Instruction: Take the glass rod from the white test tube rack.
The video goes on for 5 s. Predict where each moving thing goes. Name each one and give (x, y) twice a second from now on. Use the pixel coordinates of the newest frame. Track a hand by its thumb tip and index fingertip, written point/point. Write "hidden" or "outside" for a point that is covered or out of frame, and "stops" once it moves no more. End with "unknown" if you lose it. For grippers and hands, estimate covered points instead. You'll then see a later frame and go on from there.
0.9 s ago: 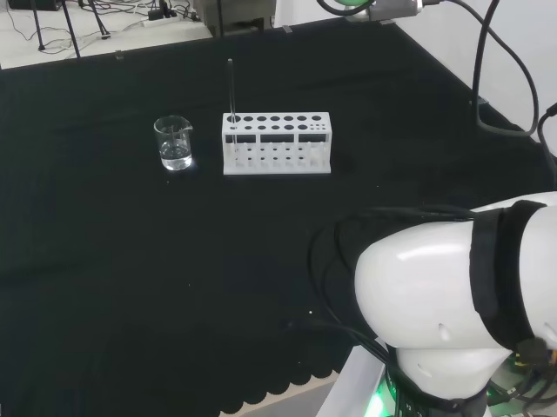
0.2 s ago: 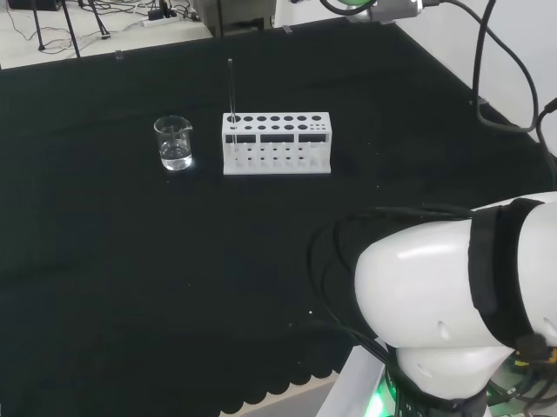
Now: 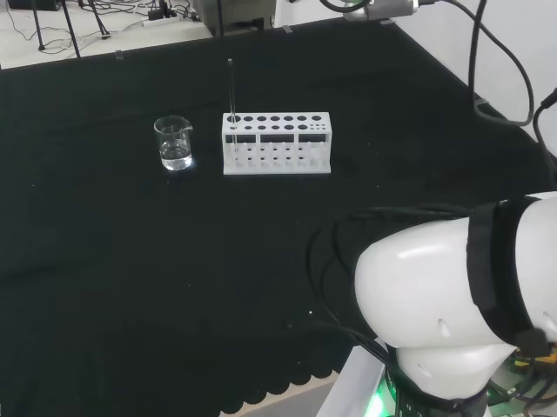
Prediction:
white robot hand: outside outside outside outside outside (218, 29)/(211, 19) (217, 48)/(210, 39) (217, 61)/(211, 52) (225, 67)/(216, 61) (226, 77)/(217, 72) (224, 83)/(216, 78)

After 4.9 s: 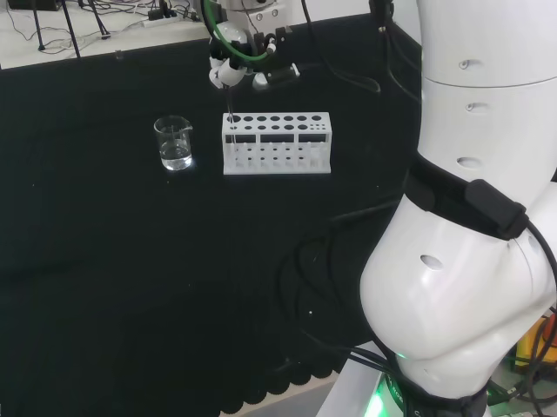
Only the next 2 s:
clear glass rod: (231, 113) (230, 113) (234, 112) (231, 90) (233, 70)
white robot hand: (224, 83)/(215, 78) (227, 83)/(219, 79) (233, 85)/(225, 82) (231, 65)/(222, 62) (230, 43)/(220, 40)

